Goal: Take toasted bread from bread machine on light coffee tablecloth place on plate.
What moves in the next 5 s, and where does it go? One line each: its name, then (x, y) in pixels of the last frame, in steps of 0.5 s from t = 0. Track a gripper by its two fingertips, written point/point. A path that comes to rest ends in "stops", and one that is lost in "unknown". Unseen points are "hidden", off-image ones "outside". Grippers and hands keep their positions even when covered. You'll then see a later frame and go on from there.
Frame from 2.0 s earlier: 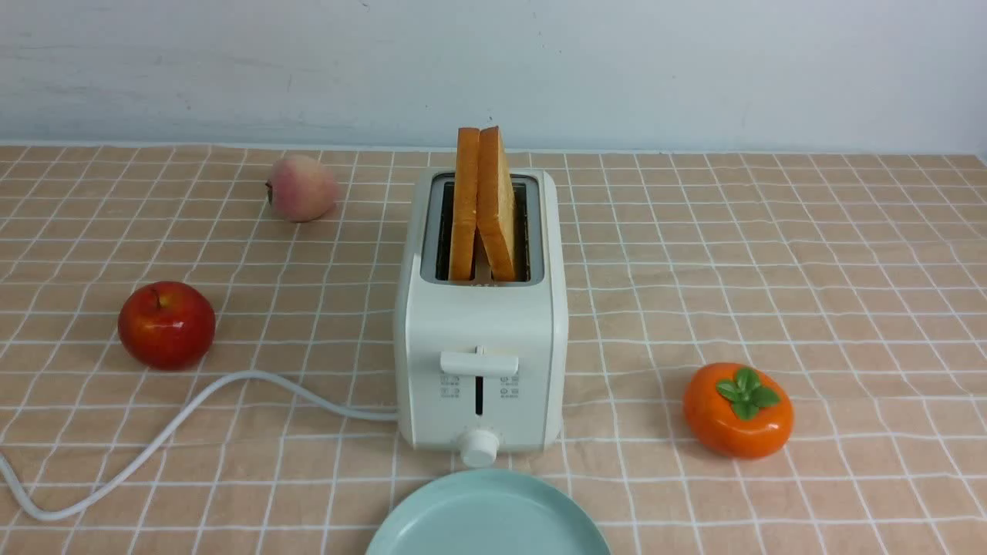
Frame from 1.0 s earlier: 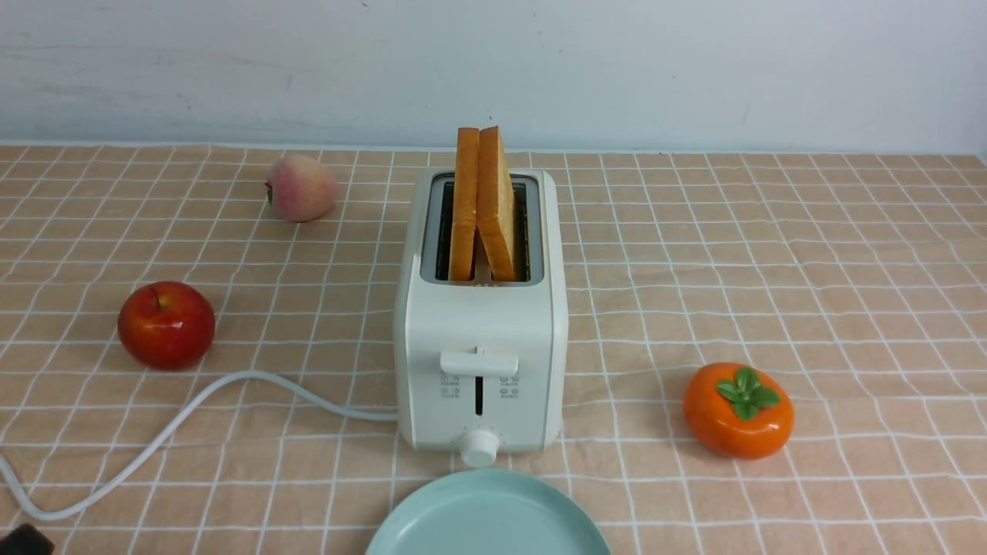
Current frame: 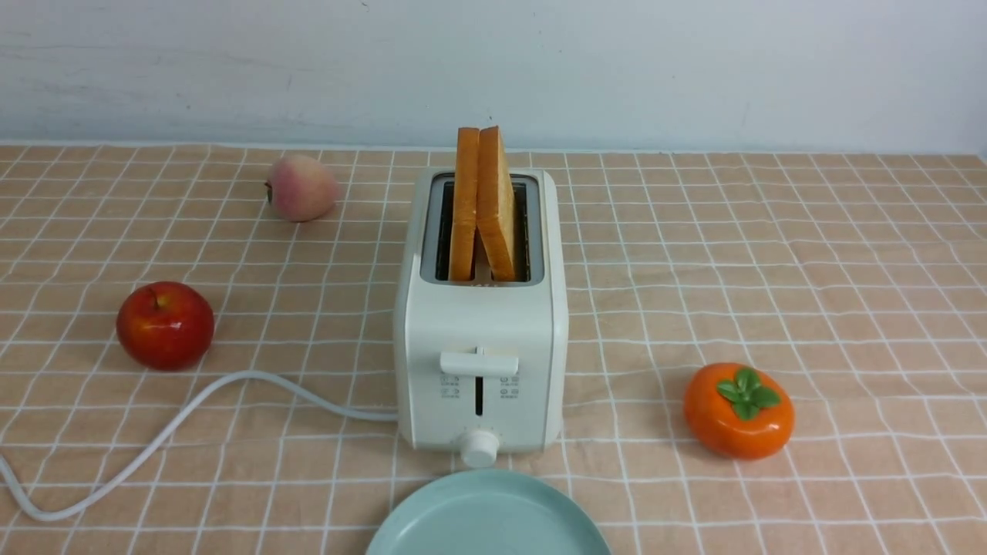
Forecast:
toasted bread slice: (464, 214) (464, 214) (464, 214) (463, 215) (459, 215) (444, 142) (447, 170) (451, 204) (453, 213) (450, 217) (447, 205)
toasted bread slice: (497, 213) (497, 213) (497, 213) (496, 212) (494, 212) (491, 139) (491, 167) (490, 199) stops
robot's left gripper: outside (133, 160)/(133, 160) (278, 339)/(278, 339) (444, 266)/(460, 270) (448, 225)/(493, 234) (442, 161)/(456, 163) (440, 171)/(454, 174) (452, 216)/(465, 219) (425, 200)/(483, 215) (411, 214)/(465, 231) (430, 232)/(433, 234)

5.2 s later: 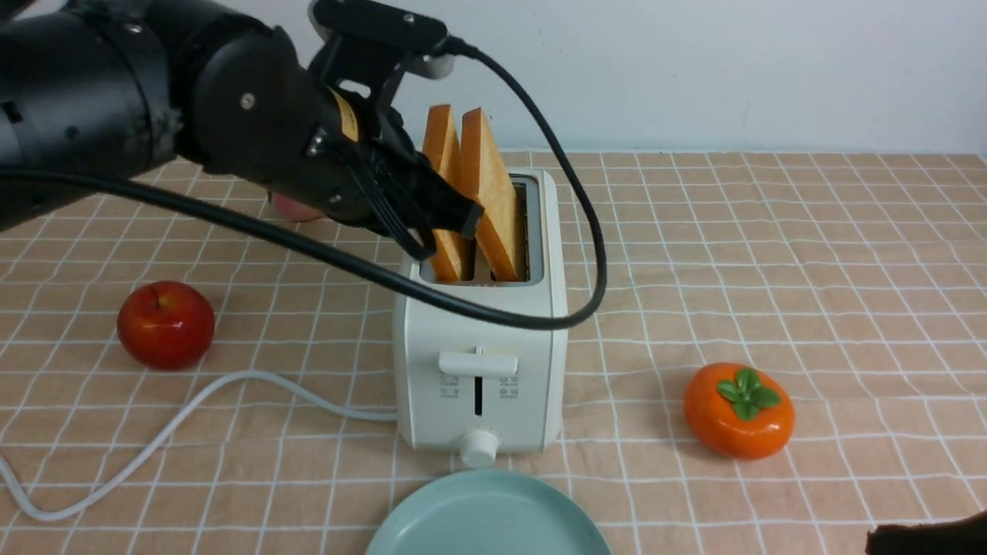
toasted bread slice: (446, 200) (409, 242) (431, 486) (515, 537) (518, 539) (497, 552) (497, 552) (497, 552) (497, 552) (497, 552) hidden
toasted bread slice: (490, 204) (498, 213) (497, 213) (497, 213) (497, 213) (497, 213) (497, 213) (547, 188) (645, 156) (650, 455) (486, 533)
robot's left gripper: (422, 211)/(426, 213) (271, 146)/(276, 147) outside outside outside (229, 453)/(230, 453) (103, 508)/(103, 508) outside outside stops
robot's right gripper: outside outside (861, 550)/(867, 549) outside (852, 548)/(858, 546) (821, 334)/(830, 336) (535, 221)/(591, 219) (501, 214)/(538, 207) (685, 31)/(705, 25) (624, 509)/(637, 500) (477, 551)/(491, 548)

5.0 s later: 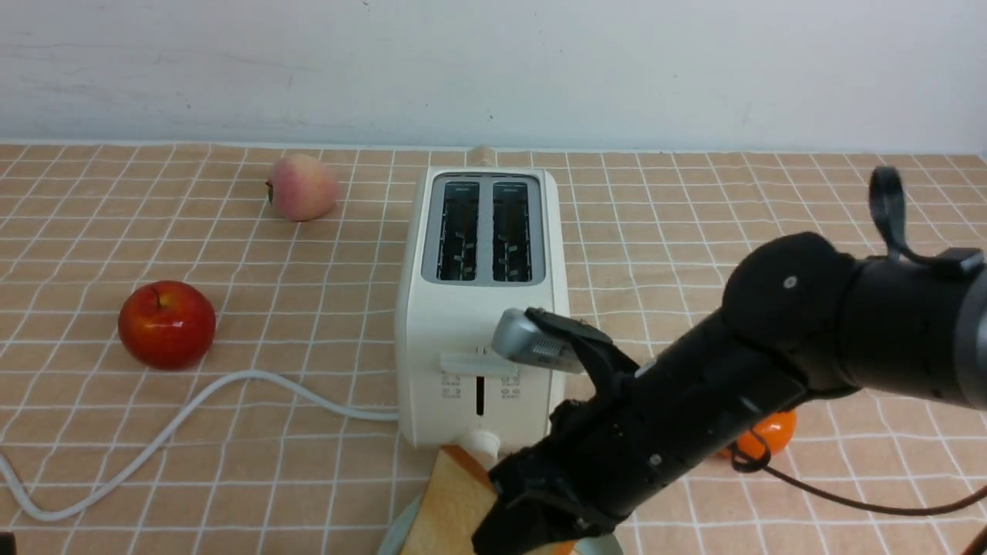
toasted bread slice: (486, 533) (501, 544) stops
robot's left gripper: outside outside outside (3, 469)/(3, 469) (2, 433)/(2, 433) (2, 435)/(3, 436) outside/(1, 477) outside outside stops
robot's right gripper: (477, 551)/(491, 548) (529, 538)/(589, 496) (863, 268)/(867, 267) outside outside outside outside outside outside outside outside

